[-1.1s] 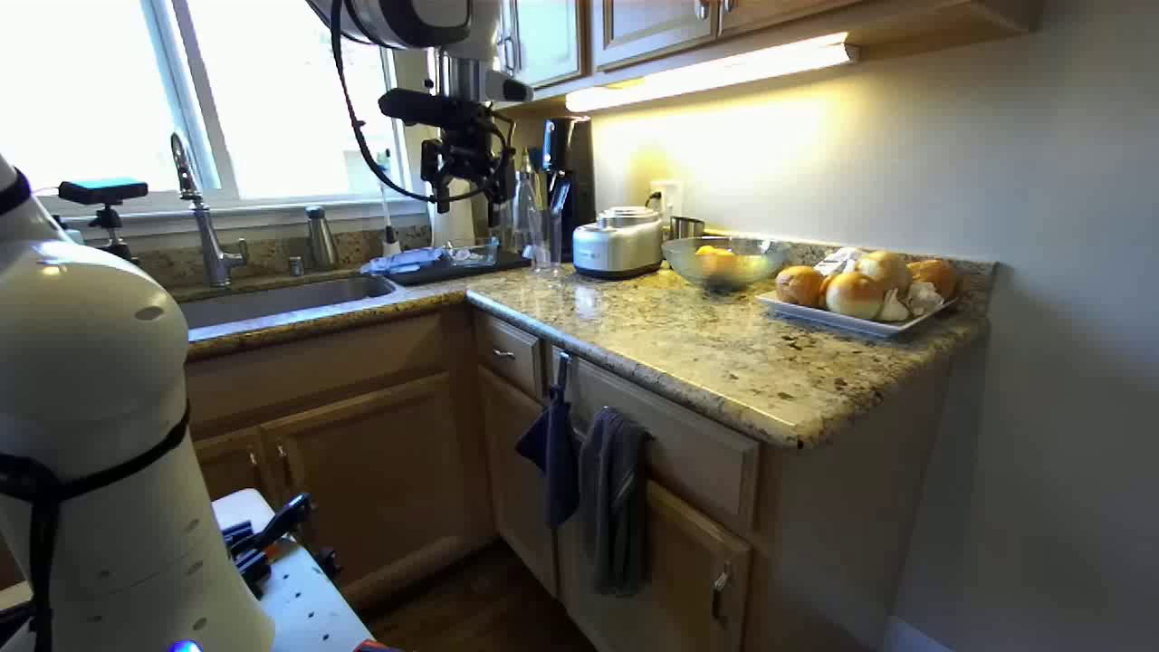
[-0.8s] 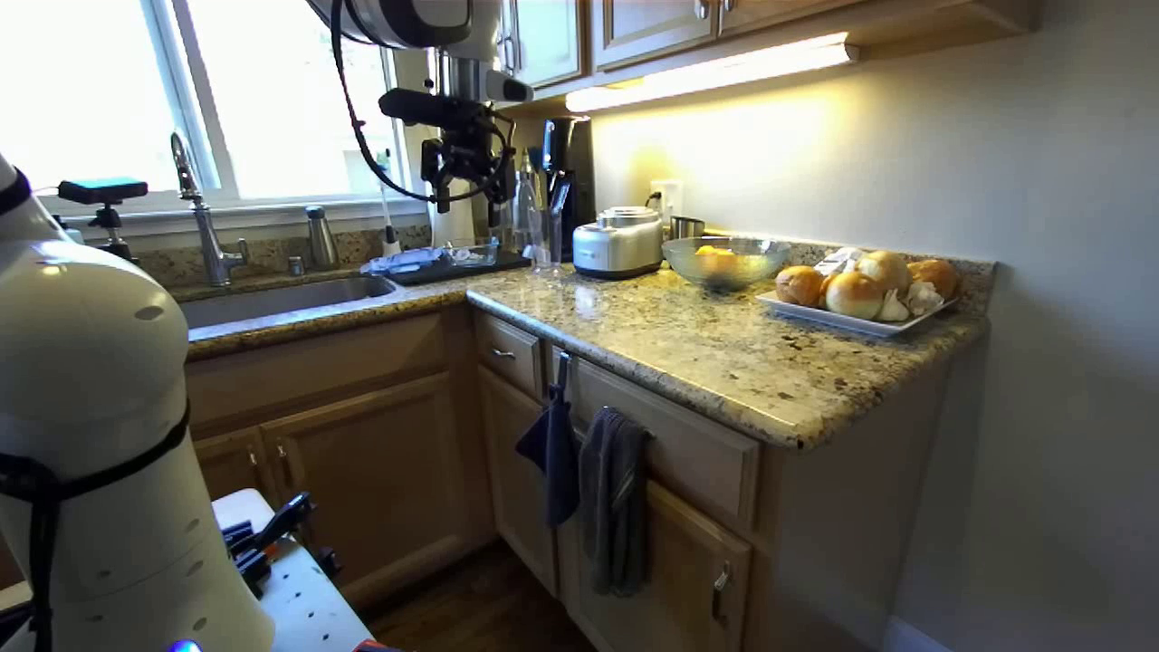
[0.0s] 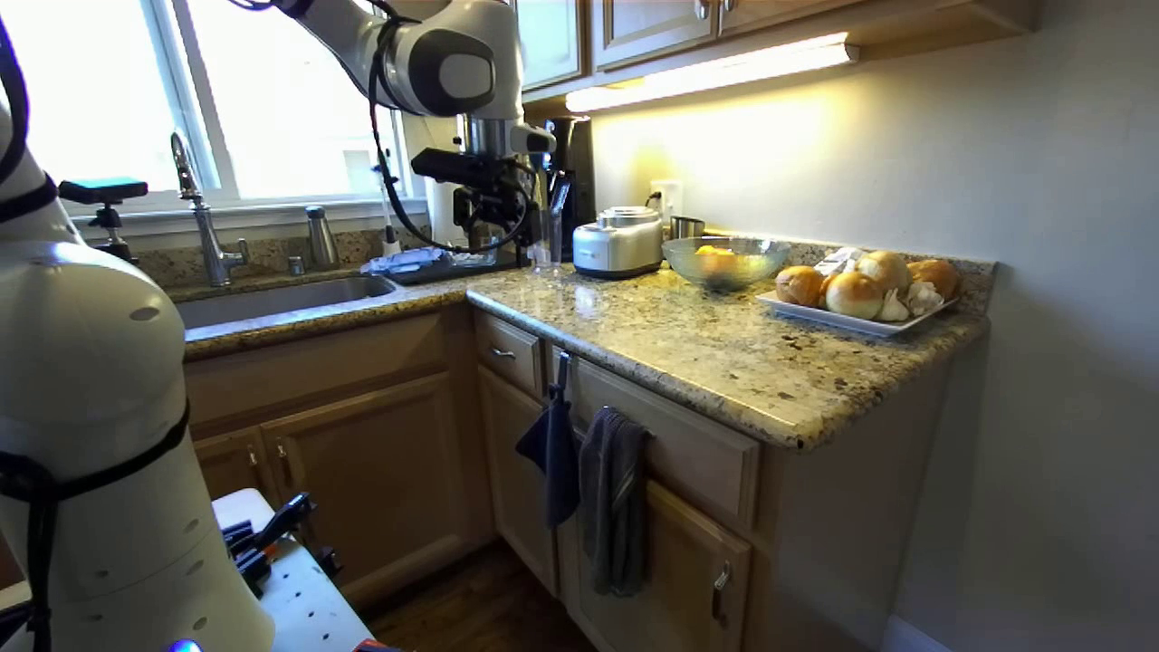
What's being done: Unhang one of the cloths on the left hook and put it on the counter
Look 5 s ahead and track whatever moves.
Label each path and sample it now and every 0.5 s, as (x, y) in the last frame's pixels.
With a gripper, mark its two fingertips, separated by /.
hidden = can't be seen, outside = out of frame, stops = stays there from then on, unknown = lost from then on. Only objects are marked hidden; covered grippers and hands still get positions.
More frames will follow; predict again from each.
black robot gripper: (473, 252)/(520, 266) (486, 285)/(531, 301) (491, 302)/(534, 317) (505, 347)/(545, 364) (505, 370)/(543, 388) (501, 376)/(537, 396) (500, 397)/(536, 416) (508, 403)/(543, 422) (517, 414)/(551, 433) (533, 424)/(565, 440) (543, 427)/(565, 437)

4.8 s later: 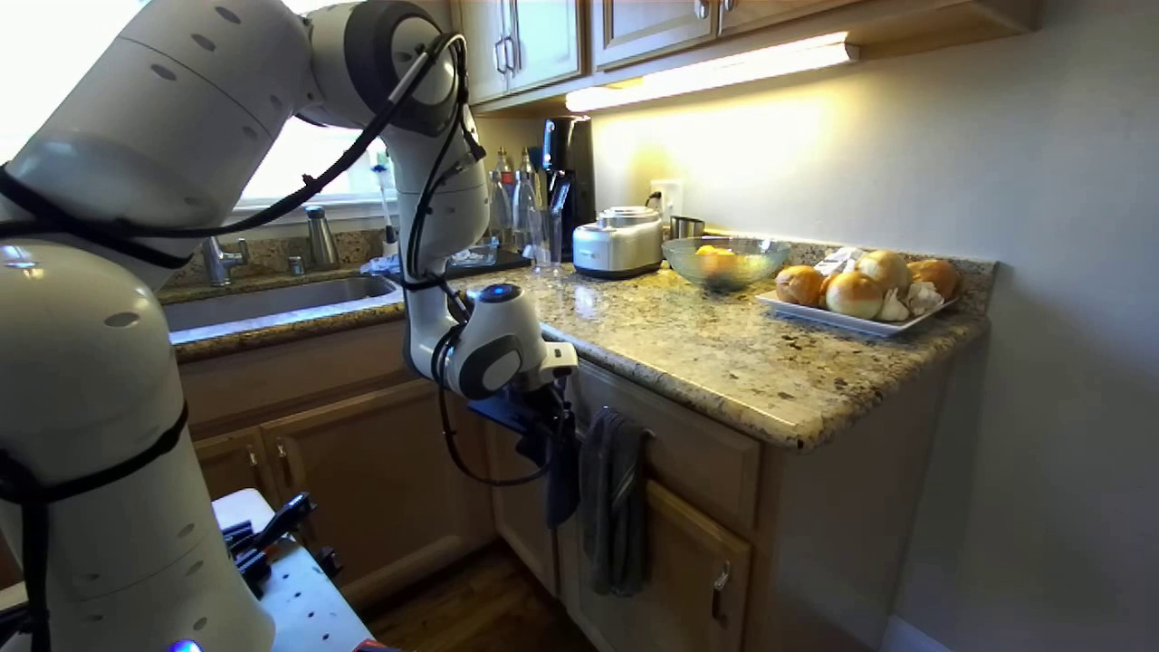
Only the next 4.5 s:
dark blue cloth: (561, 462) (556, 462) (550, 455) (542, 438) (535, 421) (549, 368) (576, 324) (590, 319) (602, 319) (615, 319)
black robot gripper: (541, 426)/(569, 438) (546, 429)/(560, 436) (546, 420)/(552, 424) (541, 393)/(546, 397) (535, 366)/(540, 369) (546, 307)/(553, 309) (583, 268)/(591, 269) (584, 267)/(602, 267) (578, 272)/(608, 269) (573, 277)/(615, 272)

